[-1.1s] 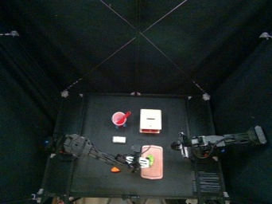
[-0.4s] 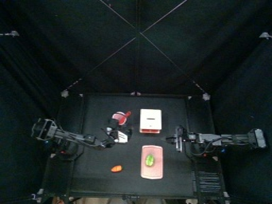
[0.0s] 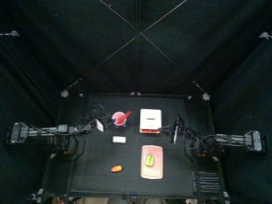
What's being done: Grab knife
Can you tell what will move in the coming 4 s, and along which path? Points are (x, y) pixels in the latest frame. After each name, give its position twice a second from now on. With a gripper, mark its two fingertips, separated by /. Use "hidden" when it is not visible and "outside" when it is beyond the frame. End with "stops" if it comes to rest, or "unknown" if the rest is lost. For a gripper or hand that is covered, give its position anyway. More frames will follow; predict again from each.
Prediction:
robot's left gripper: (110, 115)/(116, 120) (106, 115)/(110, 123) (102, 113)/(107, 121) stops
robot's right gripper: (160, 130)/(160, 130) (151, 121)/(151, 121) (141, 113)/(141, 113) (132, 110)/(133, 110) (126, 111)/(131, 108) (126, 112)/(131, 109) (124, 115)/(129, 111) (125, 115)/(128, 113) (125, 113)/(126, 112)

